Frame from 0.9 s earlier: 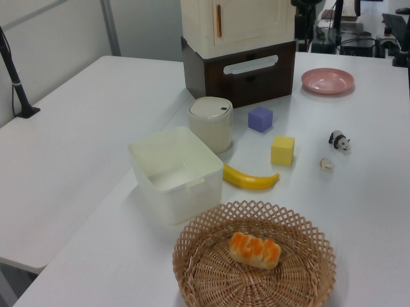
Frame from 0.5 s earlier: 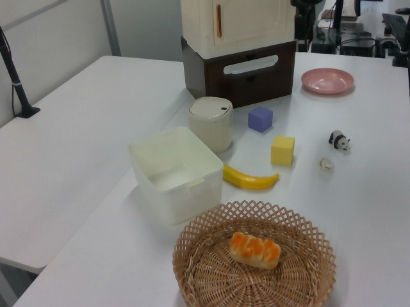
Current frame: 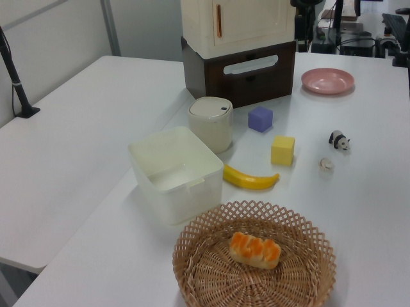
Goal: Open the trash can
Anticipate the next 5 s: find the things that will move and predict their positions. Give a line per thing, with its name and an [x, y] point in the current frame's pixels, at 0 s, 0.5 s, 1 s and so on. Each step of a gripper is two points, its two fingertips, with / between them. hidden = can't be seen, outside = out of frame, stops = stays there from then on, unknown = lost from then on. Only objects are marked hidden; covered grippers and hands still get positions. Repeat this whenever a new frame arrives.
gripper: [310, 41]/[303, 53] [309, 41]/[303, 53] [309, 41]/[303, 53] [309, 43]/[303, 55] [299, 40]/[292, 52] [283, 34]/[280, 48] [274, 48]/[271, 60] [244, 72]/[241, 77] [218, 82]/[215, 85] [215, 92]/[212, 95] [214, 106]/[212, 109]

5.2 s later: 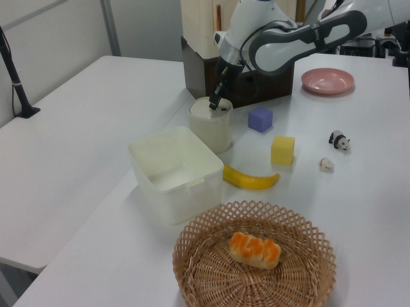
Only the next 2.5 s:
gripper: [214, 107]/[212, 110] [214, 101]/[212, 104] [247, 62]/[243, 66] [295, 45]/[289, 55] [304, 45]/[299, 57] unknown

